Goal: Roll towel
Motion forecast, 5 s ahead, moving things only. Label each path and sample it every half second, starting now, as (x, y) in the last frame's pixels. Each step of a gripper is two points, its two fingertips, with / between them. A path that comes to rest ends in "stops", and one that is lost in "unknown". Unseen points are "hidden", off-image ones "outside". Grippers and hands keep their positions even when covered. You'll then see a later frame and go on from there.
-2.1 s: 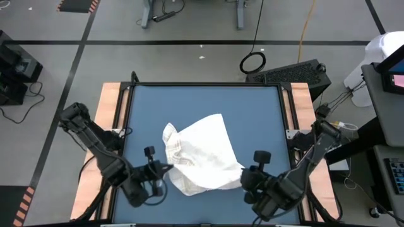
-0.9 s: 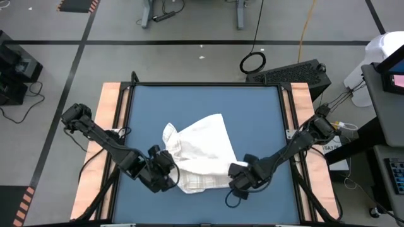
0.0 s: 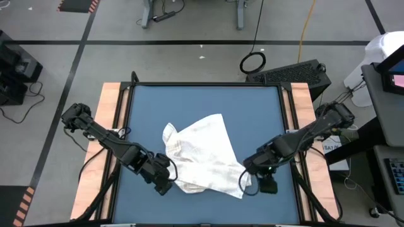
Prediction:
white plaid towel: (203, 158) (203, 158) (203, 158) (203, 158) (203, 158) (203, 158) (204, 159) (206, 156) (215, 141) stops
robot's left gripper: (159, 180)/(166, 187) (167, 137)/(177, 140) (167, 111)/(174, 116) (167, 121)/(168, 126) (172, 126)/(172, 127) (175, 129)/(175, 129) (172, 135)/(172, 135) (182, 118)/(182, 118) (187, 98)/(187, 100) (178, 86)/(180, 90) (171, 105)/(174, 109)
robot's right gripper: (262, 185)/(261, 175) (251, 158)/(252, 150) (245, 144)/(250, 139) (238, 135)/(244, 132) (235, 130)/(242, 127) (219, 127)/(225, 123) (208, 130)/(208, 129) (220, 121)/(220, 121) (231, 107)/(231, 107) (229, 113)/(229, 113) (237, 116)/(237, 116)

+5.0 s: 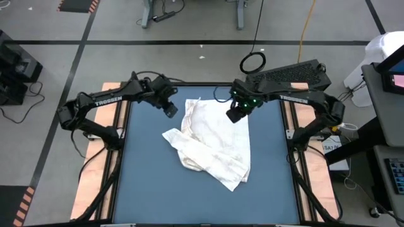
robot's left gripper: (171, 105)/(174, 109) (166, 131)/(169, 133) (166, 136)/(168, 146) (172, 135)/(171, 146) (171, 142)/(171, 145) (169, 142)/(169, 142) (172, 148)/(172, 148) (172, 149)/(172, 149) (167, 148)/(167, 150) (159, 144)/(159, 153) (169, 136)/(168, 146)
robot's right gripper: (237, 116)/(237, 116) (243, 134)/(243, 134) (239, 146)/(239, 146) (240, 154)/(240, 154) (241, 155)/(241, 155) (232, 163)/(232, 162) (239, 192)/(238, 185) (230, 193)/(231, 185) (231, 188)/(231, 187) (231, 193)/(231, 193) (231, 194)/(231, 194)

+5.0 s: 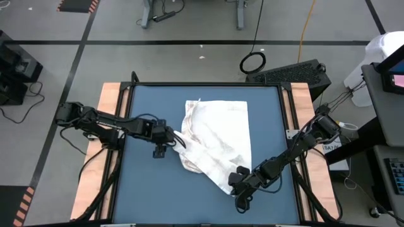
white plaid towel: (215, 143) (215, 143) (215, 143) (213, 149) (211, 155) (209, 161) (211, 151) (209, 124) (204, 107) (201, 115) (208, 140)
robot's left gripper: (169, 136)/(168, 146) (166, 136)/(166, 142) (168, 141)/(168, 141) (165, 141)/(165, 141) (158, 160)/(158, 160) (142, 183)/(142, 183) (158, 160)/(158, 160) (162, 90)/(162, 90) (163, 52)/(163, 52) (154, 108)/(154, 108) (153, 153)/(153, 153)
robot's right gripper: (231, 194)/(231, 194) (231, 194)/(231, 194) (231, 194)/(231, 194) (233, 198)/(233, 198) (241, 203)/(241, 203) (253, 205)/(253, 205) (239, 188)/(239, 188) (233, 119)/(233, 119) (239, 62)/(239, 62) (242, 118)/(242, 118) (254, 168)/(254, 168)

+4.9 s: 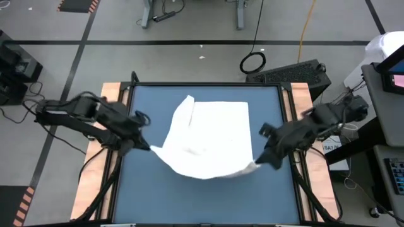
white plaid towel: (208, 139) (207, 146) (207, 153) (207, 160) (207, 160) (207, 160) (207, 160) (207, 160) (207, 154) (205, 140) (204, 126)
robot's left gripper: (151, 149)/(151, 149) (146, 172)/(146, 172) (148, 174)/(148, 176) (161, 147)/(164, 152) (176, 108)/(181, 109) (179, 103)/(188, 106) (177, 92)/(187, 97) (181, 94)/(188, 99) (186, 96)/(186, 96) (181, 86)/(181, 86) (174, 60)/(174, 60)
robot's right gripper: (256, 163)/(256, 163) (252, 191)/(252, 191) (246, 203)/(247, 200) (232, 174)/(238, 171) (238, 111)/(246, 108) (243, 97)/(252, 96) (240, 105)/(249, 105) (242, 107)/(248, 107) (244, 107)/(244, 107) (243, 94)/(243, 94) (242, 66)/(242, 66)

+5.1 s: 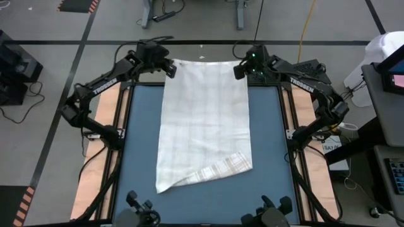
white plaid towel: (204, 124) (204, 127) (204, 133) (204, 137) (204, 141) (204, 142) (204, 142) (204, 142) (204, 142) (206, 146) (206, 150)
robot's left gripper: (172, 60)/(173, 61) (175, 70)/(175, 71) (170, 83)/(170, 83) (167, 94)/(167, 94) (166, 105)/(168, 107) (166, 121)/(169, 126) (171, 141)/(173, 149) (177, 149)/(180, 157) (167, 153)/(170, 162) (170, 155)/(174, 163) (172, 156)/(175, 164)
robot's right gripper: (244, 66)/(244, 66) (246, 80)/(246, 80) (246, 90)/(246, 90) (246, 100)/(246, 100) (249, 112)/(250, 111) (246, 129)/(251, 126) (238, 143)/(242, 141) (238, 148)/(241, 147) (237, 152)/(239, 151) (241, 168)/(243, 167) (247, 193)/(248, 192)

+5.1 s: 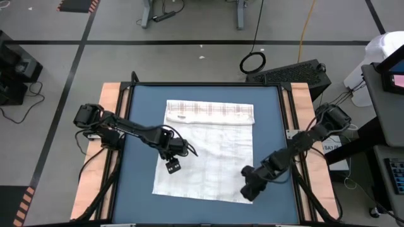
robot's left gripper: (171, 157)/(175, 166) (174, 147)/(177, 156) (167, 124)/(171, 132) (163, 105)/(165, 115) (159, 112)/(164, 118) (163, 107)/(168, 112) (164, 106)/(168, 111) (164, 106)/(168, 111) (168, 106)/(172, 108) (166, 108)/(172, 110) (168, 110)/(174, 113)
robot's right gripper: (249, 197)/(251, 195) (242, 181)/(245, 179) (247, 124)/(252, 123) (242, 107)/(246, 104) (247, 114)/(252, 111) (249, 116)/(254, 114) (249, 116)/(252, 115) (249, 118)/(250, 117) stops

